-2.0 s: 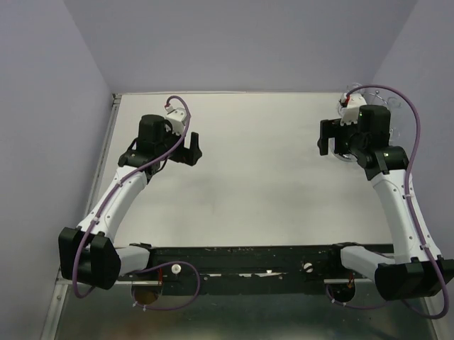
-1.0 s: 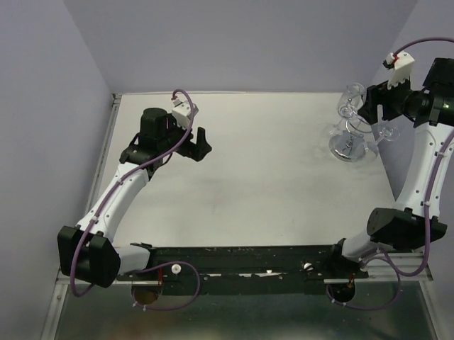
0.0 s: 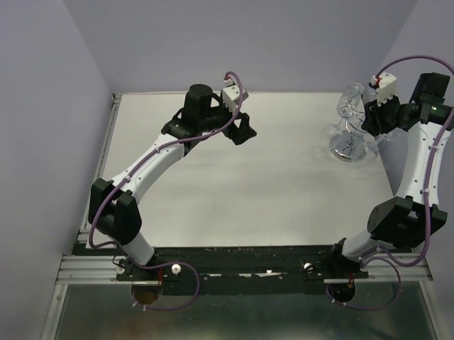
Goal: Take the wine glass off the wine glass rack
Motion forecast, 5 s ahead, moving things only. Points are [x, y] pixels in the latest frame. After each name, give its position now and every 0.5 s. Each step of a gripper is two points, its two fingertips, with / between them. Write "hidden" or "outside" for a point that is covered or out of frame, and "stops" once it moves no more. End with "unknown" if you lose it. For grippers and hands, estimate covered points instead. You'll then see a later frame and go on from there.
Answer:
chrome wine glass rack: [356, 130] [356, 130] [356, 130] [356, 130] [356, 130] [356, 130] [356, 130] [353, 131] [336, 137] [311, 150] [307, 156]
clear wine glass: [341, 120] [341, 120] [341, 120] [341, 120] [341, 120] [339, 120] [338, 119] [333, 119] [316, 124] [292, 136] [287, 151]
clear wine glass: [380, 141] [380, 141] [380, 141] [380, 141] [380, 141] [378, 143] [377, 143] [373, 145] [356, 150] [336, 157] [330, 169]
clear wine glass: [350, 98] [350, 98] [350, 98] [350, 98] [350, 99] [351, 99] [351, 99] [349, 101] [330, 104] [299, 116] [292, 125]
clear wine glass: hidden hidden hidden hidden hidden hidden hidden hidden hidden [340, 126] [333, 134]
robot's left gripper: [244, 117]/[256, 133] [243, 125]/[255, 141] [241, 126]/[254, 141] [240, 128]/[253, 143] [238, 127]/[252, 142] [238, 128]/[252, 143] [238, 128]/[251, 143] [238, 129]/[251, 143] [238, 131]/[251, 145] [238, 130]/[252, 144] [238, 137]/[251, 152]
robot's right gripper: [362, 127]/[372, 120] [365, 119]/[373, 113] [362, 120]/[370, 115] [358, 122]/[364, 117] [354, 122]/[356, 120] [353, 121]/[354, 120] [353, 120]/[354, 119] [349, 120]/[349, 119] [331, 125]/[331, 125] [309, 134]/[309, 133] [300, 152]/[301, 151]

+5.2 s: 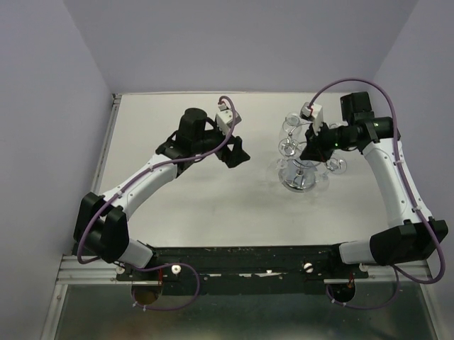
clear wine glass: [285, 157] [286, 161] [286, 161] [286, 161] [286, 161] [286, 161] [286, 161] [286, 162] [286, 162] [285, 162] [277, 163]
robot's left gripper: [239, 142]/[250, 157] [242, 144]/[252, 161] [249, 148]/[257, 169] [266, 150]/[272, 168] [277, 158]/[281, 172] [278, 160]/[282, 171] [283, 161]/[286, 169] [286, 164]/[288, 169] [290, 165]/[290, 165] [288, 164]/[288, 164] [281, 165]/[281, 165]
robot's right gripper: [300, 157]/[301, 156] [302, 161]/[305, 154] [308, 148]/[323, 129] [321, 110]/[349, 96] [326, 111]/[355, 99] [327, 110]/[355, 98] [322, 108]/[350, 97] [322, 107]/[349, 96] [321, 108]/[349, 97] [321, 108]/[348, 96] [320, 104]/[347, 93]

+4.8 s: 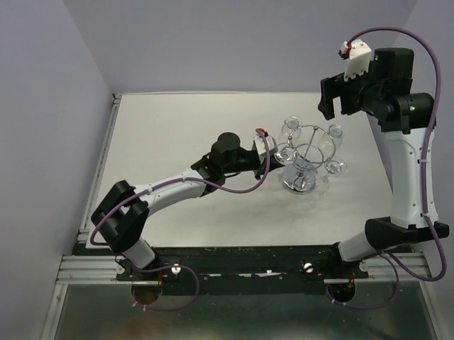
clear wine glass: [283, 163] [269, 164] [215, 123] [204, 146] [199, 161] [198, 164] [197, 166] [196, 167] [196, 167] [200, 130] hidden
robot's left gripper: [285, 164]/[285, 164] [269, 166]/[269, 166] [221, 121]/[221, 121] [202, 136]/[202, 136] [193, 153]/[193, 153] [193, 158]/[193, 158] [193, 159]/[193, 159] [192, 161]/[192, 161] [191, 166]/[192, 156] [180, 165]/[180, 150] [172, 169]/[173, 154]
robot's right gripper: [320, 106]/[347, 95] [319, 103]/[346, 91] [300, 109]/[323, 87] [254, 160]/[260, 132] [232, 179]/[230, 155] [223, 182]/[219, 159] [214, 182]/[209, 163] [212, 184]/[206, 167] [210, 183]/[205, 167] [210, 146]/[212, 126] [249, 95]/[262, 75]

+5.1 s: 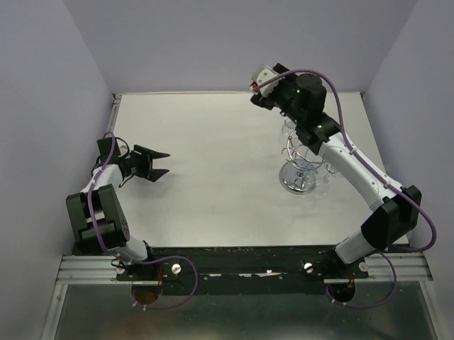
clear wine glass: hidden [325, 89] [339, 98] [343, 100] [344, 98] [346, 97] stops
robot's left gripper: [168, 169]/[169, 154] [159, 170]/[160, 156] [147, 168]/[157, 157] [137, 178]/[151, 171] [136, 180]/[150, 174] [136, 180]/[151, 174] [140, 178]/[153, 171] [152, 153]/[163, 147] [186, 141]/[198, 142] [201, 154]/[212, 161] [250, 177]/[253, 194]
robot's right gripper: [260, 87]/[274, 68] [314, 76]/[334, 65] [337, 84]/[355, 79] [342, 84]/[358, 80] [341, 85]/[357, 82] [343, 86]/[359, 83] [344, 88]/[366, 85] [348, 97]/[374, 93] [343, 139]/[371, 133] [332, 168]/[356, 163] [341, 141]/[366, 139]

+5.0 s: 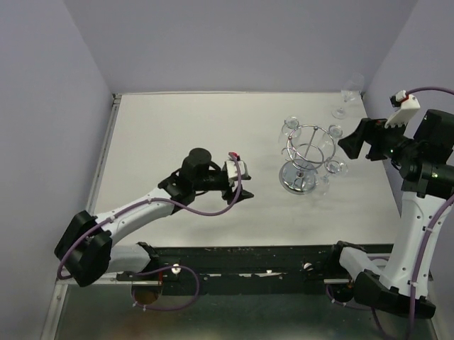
clear wine glass: [329, 177] [329, 177] [329, 177] [329, 177] [331, 178] [332, 179] [333, 184] [323, 192] [262, 182] [215, 145] [193, 142]
robot's left gripper: [250, 177]/[254, 194] [303, 184]/[304, 200] [316, 171]/[322, 185] [329, 172]/[334, 183] [334, 178]/[334, 178] [334, 178]/[334, 178] [335, 182]/[335, 182] [326, 192]/[326, 192] [263, 182]/[263, 182] [221, 143]/[221, 143] [188, 127]/[188, 127]
robot's right gripper: [341, 141]/[366, 139] [343, 131]/[368, 131] [346, 132]/[372, 134] [347, 131]/[373, 134] [347, 132]/[373, 136] [348, 133]/[374, 137] [349, 134]/[376, 137] [348, 135]/[375, 137] [350, 123]/[377, 122] [310, 108]/[334, 89] [254, 168]/[258, 140]

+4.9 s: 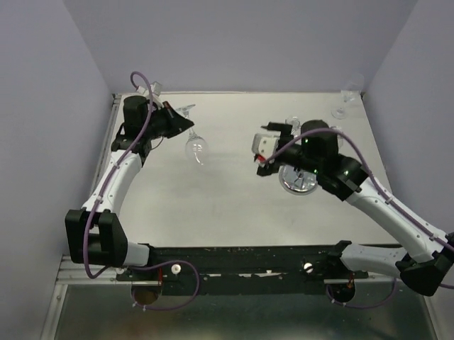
clear wine glass: [192, 135] [196, 166] [195, 163] [194, 164] [196, 165] [196, 165] [196, 158] [208, 120] [249, 72] [306, 67] hidden
robot's left gripper: [194, 123]/[194, 123] [190, 158]/[190, 158] [191, 154]/[191, 154] [191, 156]/[191, 156] [193, 158]/[193, 158] [194, 158]/[194, 158] [191, 160]/[192, 155] [180, 160]/[181, 155] [175, 164]/[175, 159] [163, 167]/[164, 162] [161, 171]/[163, 166]
robot's right gripper: [256, 154]/[263, 126] [244, 178]/[242, 154] [227, 182]/[220, 160] [214, 185]/[206, 166] [210, 184]/[202, 165] [208, 182]/[202, 166] [208, 179]/[203, 162] [204, 137]/[205, 116] [242, 89]/[250, 69] [302, 73]/[317, 56] [323, 88]/[342, 75]

